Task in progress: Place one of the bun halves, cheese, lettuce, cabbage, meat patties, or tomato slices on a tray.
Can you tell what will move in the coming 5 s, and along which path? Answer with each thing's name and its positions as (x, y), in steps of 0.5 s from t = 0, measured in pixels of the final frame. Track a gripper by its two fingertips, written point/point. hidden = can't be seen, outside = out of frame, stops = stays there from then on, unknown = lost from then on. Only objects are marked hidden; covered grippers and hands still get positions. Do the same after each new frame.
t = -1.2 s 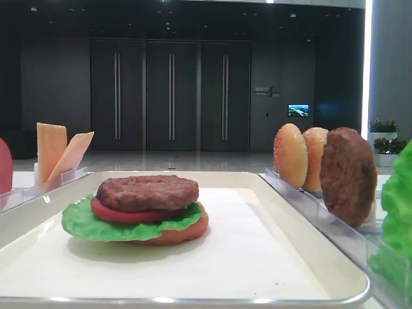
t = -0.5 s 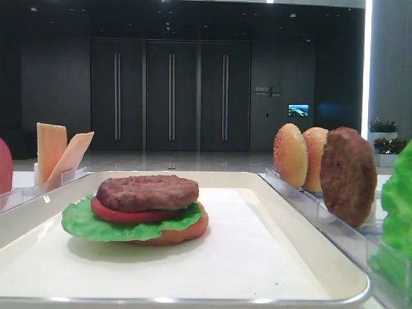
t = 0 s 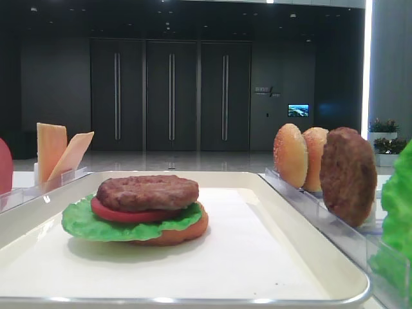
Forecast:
orange cheese slice: (68, 161) (68, 161) (68, 161) (68, 161) (68, 161) (68, 161) (67, 157) (62, 144) (48, 106) (13, 105) (131, 75)
black robot gripper: outside outside outside outside (42, 86)/(75, 84) (59, 121)/(89, 118) (64, 128)/(80, 129) (62, 122)/(70, 126) (46, 86)/(54, 88) (5, 76)/(9, 75) (124, 59)/(130, 55)

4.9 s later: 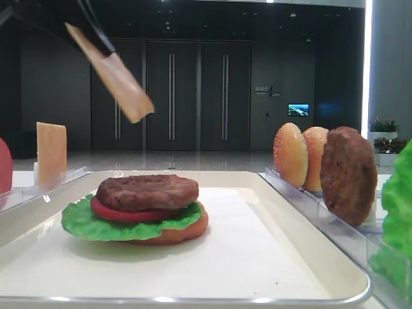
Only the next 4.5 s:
orange cheese slice: (112, 73) (145, 107) (145, 139) (130, 165) (118, 180) stops
black robot gripper: (106, 57)/(113, 53) (137, 89)/(143, 85) (138, 120)/(145, 117) (96, 151)/(130, 132) outside outside outside outside outside outside

